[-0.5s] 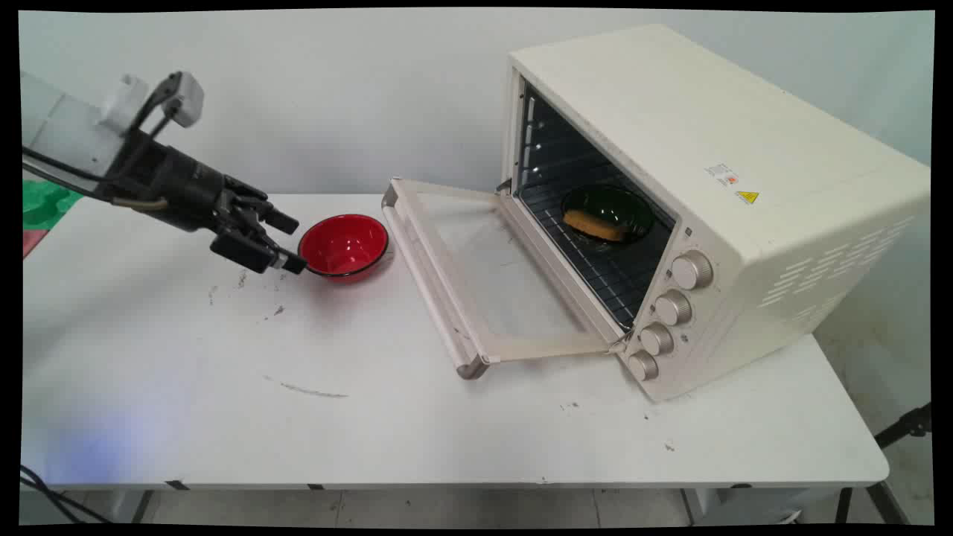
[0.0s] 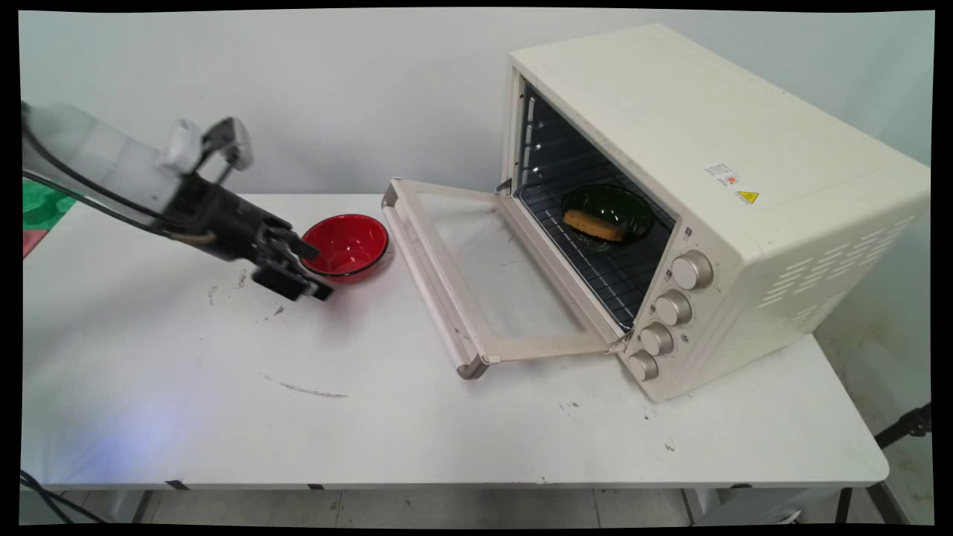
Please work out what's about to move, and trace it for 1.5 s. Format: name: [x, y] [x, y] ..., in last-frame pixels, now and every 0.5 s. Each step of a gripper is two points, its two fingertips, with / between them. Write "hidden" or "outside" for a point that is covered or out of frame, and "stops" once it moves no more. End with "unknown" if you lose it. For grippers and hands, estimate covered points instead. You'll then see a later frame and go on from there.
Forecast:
glass oven door: [493, 274] [493, 274] [498, 264] [503, 252]
black robot gripper: [317, 255]/[329, 295] [367, 270]/[384, 307] [402, 250]/[419, 278] [436, 228]/[453, 246]

